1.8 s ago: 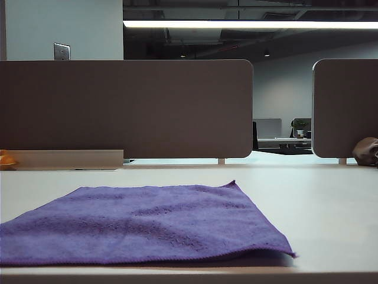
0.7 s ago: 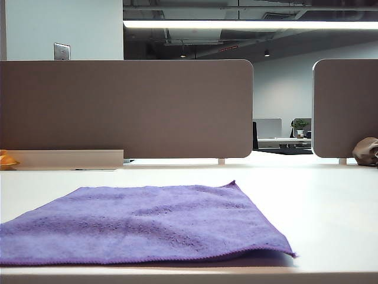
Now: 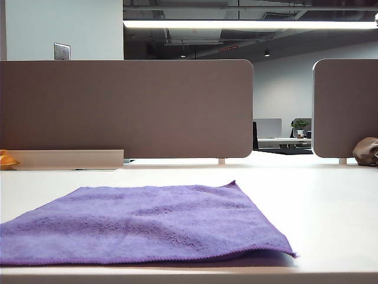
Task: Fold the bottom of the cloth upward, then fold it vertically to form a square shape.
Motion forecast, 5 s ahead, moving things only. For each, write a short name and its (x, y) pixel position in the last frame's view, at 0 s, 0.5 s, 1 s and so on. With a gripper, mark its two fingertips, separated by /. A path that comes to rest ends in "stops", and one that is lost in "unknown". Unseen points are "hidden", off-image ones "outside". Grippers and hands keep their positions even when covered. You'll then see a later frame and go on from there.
robot's right gripper: outside outside outside (288, 174)/(321, 203) (279, 188)/(311, 215) (281, 211)/(315, 239) (267, 206)/(300, 234) (237, 229)/(270, 260) (235, 228)/(268, 256) (249, 225)/(281, 251) (276, 240)/(298, 256)

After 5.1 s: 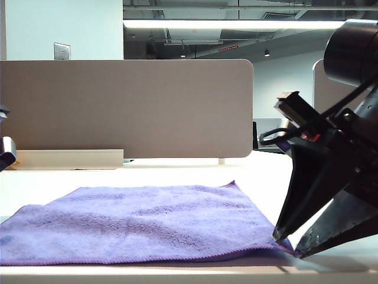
purple cloth: (142, 224) (143, 224) (144, 220) (146, 203) (149, 185) (151, 173) (148, 188) (146, 191) stops
robot's left gripper: outside outside outside outside (54, 151)/(57, 148) (73, 143)/(76, 140) (76, 150)/(90, 134) (81, 142)/(95, 125) (78, 148)/(92, 132) (77, 153)/(92, 136) (75, 155)/(91, 139)
robot's right gripper: (275, 240)/(298, 256) (263, 237)/(285, 255) (265, 244)/(280, 257) (249, 218)/(251, 221) (237, 129)/(239, 131) (239, 126)/(240, 128) (217, 137)/(231, 154) (225, 130)/(246, 155) (233, 139)/(254, 162) (218, 152)/(240, 177) (215, 152)/(236, 177)

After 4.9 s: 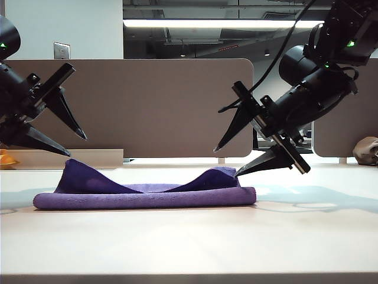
robot's left gripper: (75, 155)/(91, 139) (72, 155)/(88, 140) (72, 155)/(88, 140) (79, 152)/(84, 147) (68, 167)/(74, 162) (65, 171)/(71, 165) (60, 175)/(66, 170) (60, 175)/(66, 170) (58, 177)/(65, 171) (58, 177)/(65, 171) (57, 174)/(63, 168)
robot's right gripper: (215, 153)/(235, 177) (205, 141)/(222, 165) (205, 129)/(222, 153) (219, 131)/(241, 153) (241, 156)/(270, 175) (234, 176)/(262, 196) (230, 189)/(238, 196) (253, 186)/(265, 193) (228, 182)/(252, 199) (227, 190)/(242, 201) (228, 196)/(230, 197)

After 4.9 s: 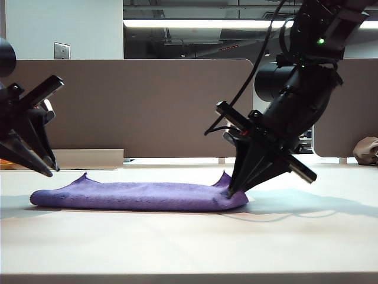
purple cloth: (145, 195) (148, 190) (145, 190) (135, 186) (122, 180) (109, 176) (86, 170) (76, 167) (65, 169) (57, 180) (55, 191)
robot's left gripper: (56, 177)/(63, 172) (58, 144)/(62, 140) (47, 86)/(49, 85) (42, 80)/(44, 78) (22, 49)/(24, 47) (17, 33)/(19, 32) (17, 32)/(19, 30) (11, 12)/(13, 10) (5, 7)/(6, 5) (2, 11)/(3, 9) (8, 95)/(14, 92)
robot's right gripper: (226, 198)/(228, 199) (216, 164)/(218, 165) (188, 165)/(190, 166) (151, 148)/(153, 149) (102, 148)/(104, 149) (80, 135)/(82, 136) (49, 116)/(51, 117) (47, 123)/(49, 125) (43, 104)/(45, 106) (57, 116)/(73, 127) (101, 107)/(119, 117)

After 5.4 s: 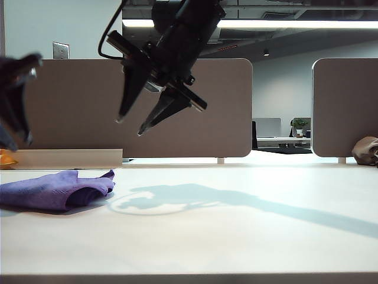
purple cloth: (54, 191) (54, 191) (54, 191) (55, 191) (56, 191) (58, 191) (108, 199) (140, 201) (155, 204) (153, 209) (153, 209)
robot's left gripper: (20, 148)/(35, 141) (0, 159)/(11, 155) (1, 173)/(12, 170) outside/(7, 192) outside/(18, 192) (15, 203)/(19, 202) (62, 212)/(65, 210) (101, 200)/(104, 199) (110, 201)/(127, 192) (105, 162)/(128, 148) (111, 159)/(130, 146)
robot's right gripper: (118, 122)/(139, 134) (96, 106)/(119, 124) (87, 100)/(110, 120) (77, 108)/(104, 134) (74, 115)/(102, 143) (75, 120)/(103, 147) (138, 146)/(165, 162) (179, 141)/(206, 153) (187, 143)/(214, 153) (189, 139)/(216, 149) (191, 116)/(218, 128)

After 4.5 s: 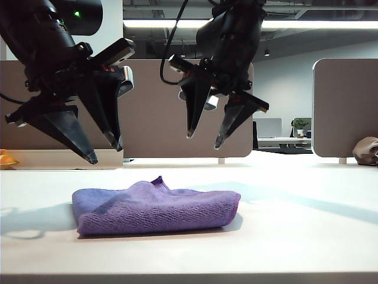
purple cloth: (153, 209) (153, 209) (153, 209) (153, 209) (153, 209) (153, 209) (153, 209) (154, 208) (154, 208) (153, 206) (149, 196)
robot's left gripper: (105, 162)/(128, 148) (111, 159)/(130, 146) (127, 175)/(144, 161) (132, 182)/(148, 168) (133, 182)/(149, 167) (133, 182)/(149, 167) (129, 183)/(143, 173) (138, 195)/(152, 183) (145, 194)/(154, 186) (145, 192)/(147, 191) (148, 161)/(149, 159)
robot's right gripper: (189, 139)/(216, 149) (191, 116)/(218, 128) (215, 154)/(239, 163) (196, 146)/(220, 161) (228, 73)/(250, 92) (225, 94)/(245, 113) (215, 115)/(234, 136) (213, 111)/(231, 134) (214, 112)/(232, 135) (215, 114)/(234, 137) (218, 118)/(234, 137)

